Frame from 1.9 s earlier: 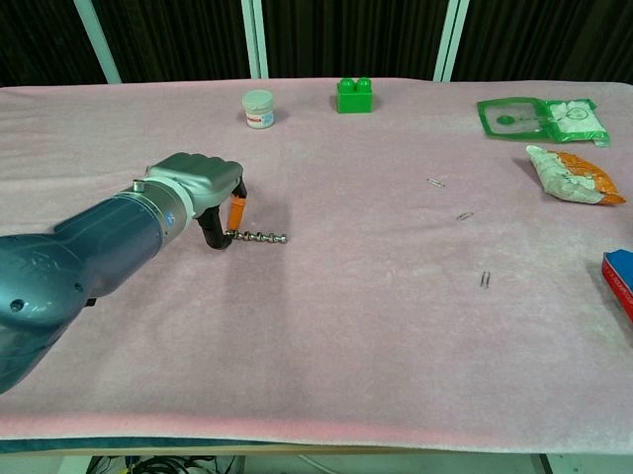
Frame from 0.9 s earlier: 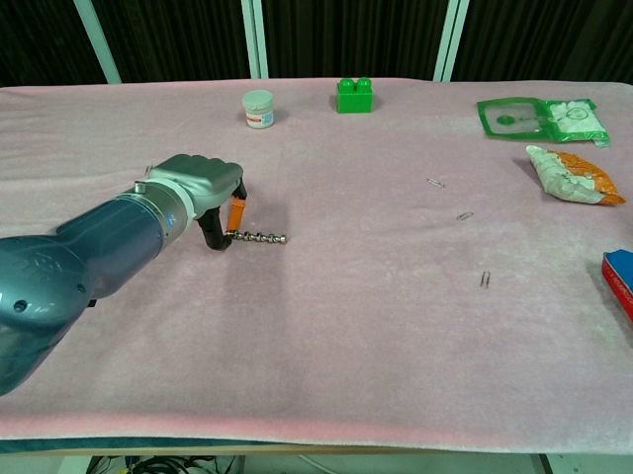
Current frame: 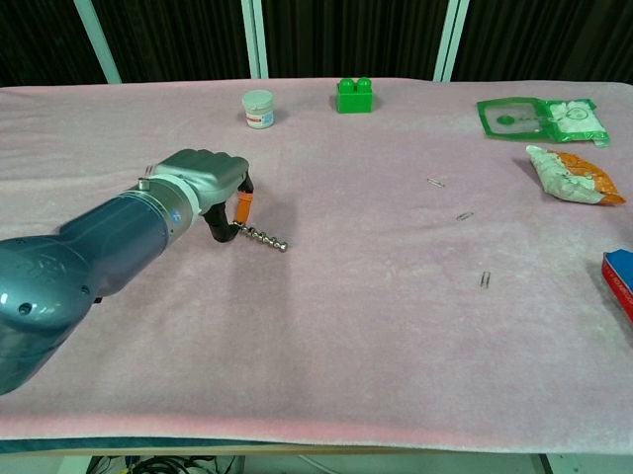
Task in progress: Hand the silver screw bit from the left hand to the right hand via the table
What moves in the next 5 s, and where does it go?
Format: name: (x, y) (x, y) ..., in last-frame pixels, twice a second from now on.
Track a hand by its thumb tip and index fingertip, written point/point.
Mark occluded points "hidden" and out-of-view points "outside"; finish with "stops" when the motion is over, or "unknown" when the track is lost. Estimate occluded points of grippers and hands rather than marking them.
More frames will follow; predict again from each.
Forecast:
silver screw bit: (260, 236) (241, 218) (180, 193) (120, 172) (117, 189) (129, 197) (118, 169) (90, 138) (109, 136) (119, 140) (128, 148)
metal paper clip: hidden (150, 228) (150, 228) (150, 228) (150, 228) (150, 224) (139, 193) (112, 163) (129, 160) (137, 162) (145, 170)
left robot hand: (234, 230)/(239, 222) (214, 207)/(221, 200) (153, 177)/(162, 170) (94, 153)/(104, 147) (93, 170)/(103, 164) (105, 178)/(115, 173) (93, 151)/(102, 146) (66, 121)/(75, 115) (87, 119)/(95, 113) (99, 122)/(106, 117) (108, 130)/(115, 125)

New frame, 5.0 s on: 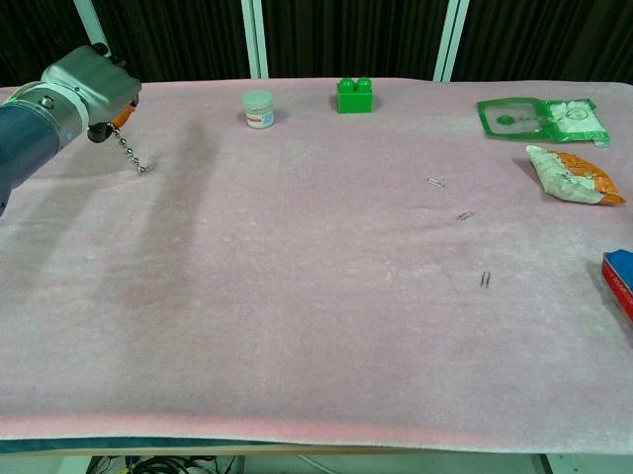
silver screw bit: (128, 148) (137, 144) (184, 142) (245, 145) (314, 166) (383, 173) (428, 193) (427, 200) (404, 212) (400, 214) (400, 214)
metal paper clip: (145, 170) (156, 164) (207, 160) (273, 161) (337, 185) (394, 194) (436, 213) (442, 219) (431, 220) stops
metal paper clip: (148, 170) (155, 166) (204, 164) (267, 166) (332, 189) (389, 198) (430, 218) (436, 224) (427, 226) stops
left robot hand: (108, 130)/(115, 125) (119, 126)/(125, 121) (162, 126)/(170, 120) (220, 130)/(227, 123) (295, 151)/(302, 142) (373, 159)/(380, 149) (423, 179)/(430, 168) (415, 186)/(423, 176) (381, 198)/(402, 160) (321, 155)/(356, 95) (163, 71)/(188, 16)

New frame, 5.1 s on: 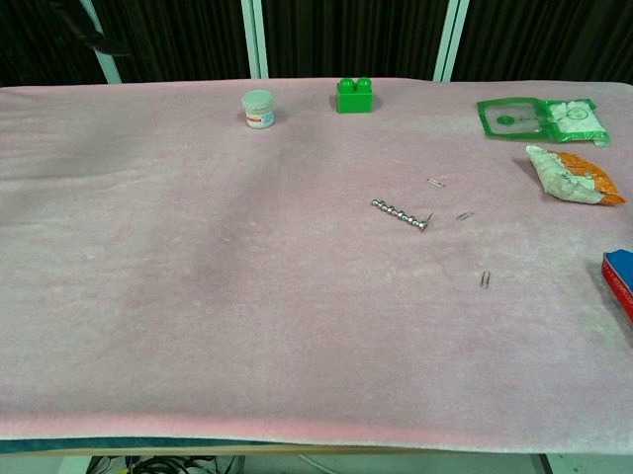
left robot hand: (127, 53)/(148, 0) (0, 94)/(12, 33) outside outside outside outside outside outside outside outside outside
right robot hand: outside outside outside (551, 128)/(550, 66) (448, 163)/(450, 120) (414, 182)/(420, 148) (396, 189)/(404, 162) (382, 197)/(390, 174) (377, 207)/(386, 188) (376, 208)/(383, 193) (378, 207)/(383, 193)

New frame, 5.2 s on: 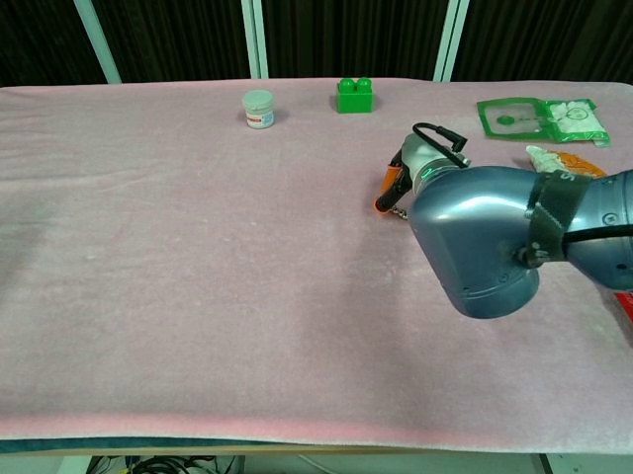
robot's right hand: (395, 179) (393, 183) (389, 188) (393, 187) (394, 189) (395, 194) (394, 197) (396, 200) stops

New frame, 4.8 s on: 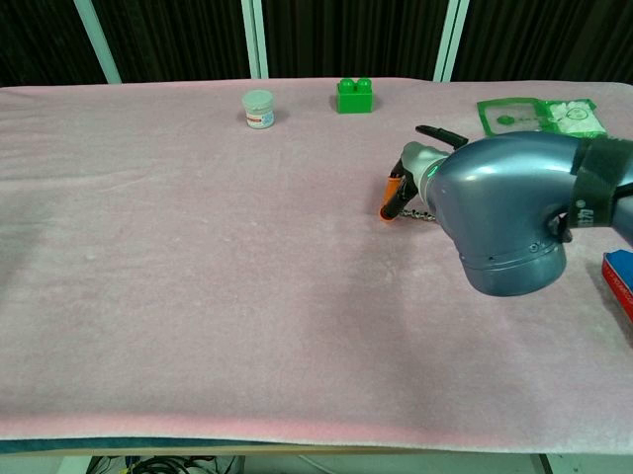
silver screw bit: (410, 213) (411, 213) (412, 212) (414, 212) (422, 202) (425, 165) (419, 152) (417, 160) (416, 161) (434, 153) (481, 173)
metal paper clip: hidden hidden hidden hidden (453, 203) (453, 172) (443, 165) (439, 173) (438, 173) (459, 164) (508, 186)
metal paper clip: hidden hidden hidden hidden (450, 209) (449, 177) (439, 169) (436, 176) (436, 176) (456, 167) (504, 189)
metal paper clip: hidden hidden hidden hidden hidden (436, 183) (436, 183) (436, 181) (434, 178) (455, 170) (504, 193)
right robot hand: (384, 214)/(387, 202) (384, 215)/(387, 203) (385, 215)/(388, 203) (387, 213)/(390, 202) (395, 199)/(397, 190) (401, 154)/(401, 148) (400, 137)/(400, 131) (398, 146)/(398, 140) (398, 147)/(398, 141) (414, 136)/(415, 129) (461, 157)/(463, 148)

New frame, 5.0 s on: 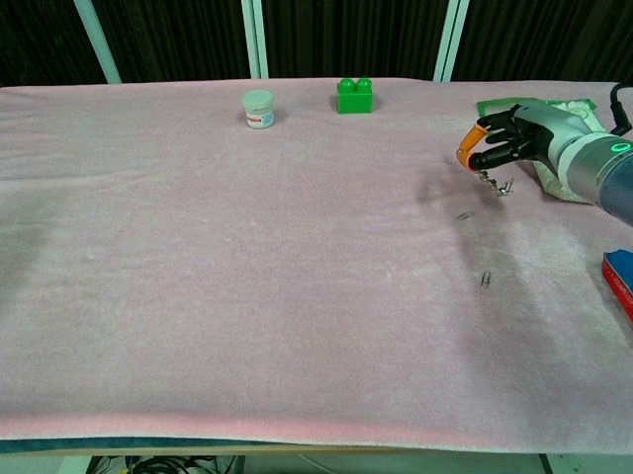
silver screw bit: (481, 173) (468, 186) (446, 191) (444, 192) (451, 188) (464, 181) (481, 227) (477, 236) (471, 244) (465, 248) (468, 250)
metal paper clip: (508, 186) (494, 200) (470, 205) (467, 206) (474, 203) (490, 199) (507, 246) (502, 256) (494, 265) (488, 269) (491, 271)
metal paper clip: (504, 189) (490, 202) (467, 207) (464, 208) (471, 205) (486, 201) (502, 250) (497, 260) (491, 268) (485, 272) (488, 274)
metal paper clip: (504, 193) (490, 206) (466, 211) (463, 212) (471, 209) (483, 203) (500, 253) (495, 263) (488, 271) (482, 275) (485, 276)
metal paper clip: (465, 215) (465, 215) (465, 215) (466, 214) (472, 212) (481, 208) (497, 258) (492, 268) (486, 276) (481, 280) (483, 281)
right robot hand: (461, 157)/(463, 148) (449, 169)/(451, 161) (427, 173)/(430, 165) (425, 173)/(428, 165) (432, 168)/(435, 160) (446, 159)/(450, 150) (462, 204)/(466, 196) (460, 213)/(463, 204) (455, 220)/(459, 211) (451, 225)/(454, 215) (453, 226)/(456, 217)

